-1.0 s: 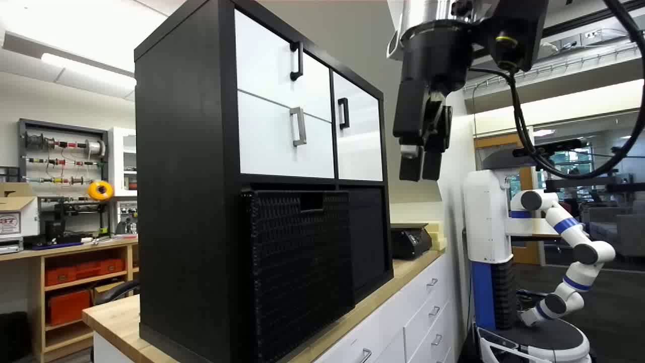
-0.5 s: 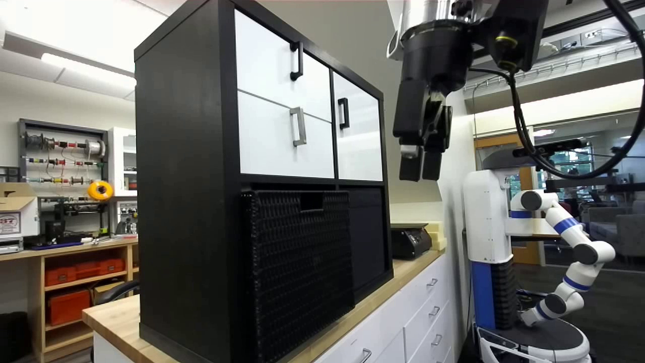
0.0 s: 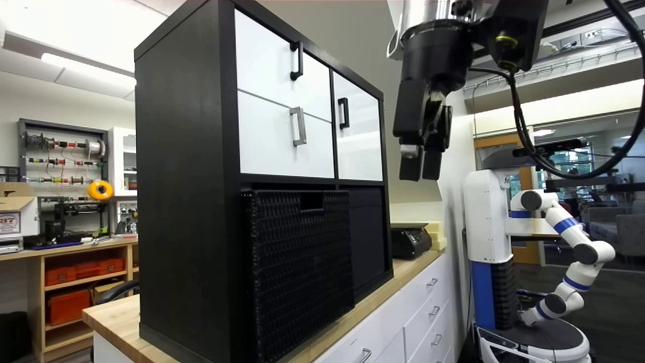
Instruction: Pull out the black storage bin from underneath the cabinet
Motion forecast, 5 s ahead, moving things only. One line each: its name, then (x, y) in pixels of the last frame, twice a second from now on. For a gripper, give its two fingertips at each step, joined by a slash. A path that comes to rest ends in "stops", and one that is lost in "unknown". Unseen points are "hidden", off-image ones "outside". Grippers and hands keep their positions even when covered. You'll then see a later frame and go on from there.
gripper: (428, 180)/(408, 180) (427, 181)/(409, 183) (400, 193)/(392, 198) (366, 192)/(372, 201) (358, 193)/(370, 204) (351, 189)/(364, 201) (325, 175)/(338, 192) (307, 178)/(320, 201) (302, 181)/(314, 206) (288, 186)/(301, 211) (278, 193)/(285, 209)

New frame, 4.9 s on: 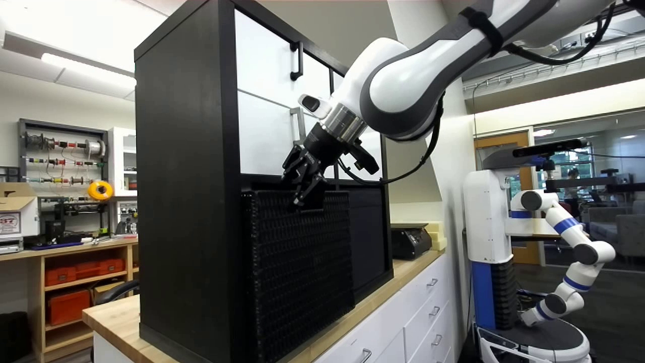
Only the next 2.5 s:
black woven storage bin: (297, 268) (297, 267) (302, 269) (310, 273) (318, 276) (324, 278)
gripper: (279, 192)/(288, 211) (277, 196)/(281, 202) (285, 196)/(286, 199) (312, 194)/(314, 195) (322, 166)/(337, 178) (333, 153)/(360, 171)

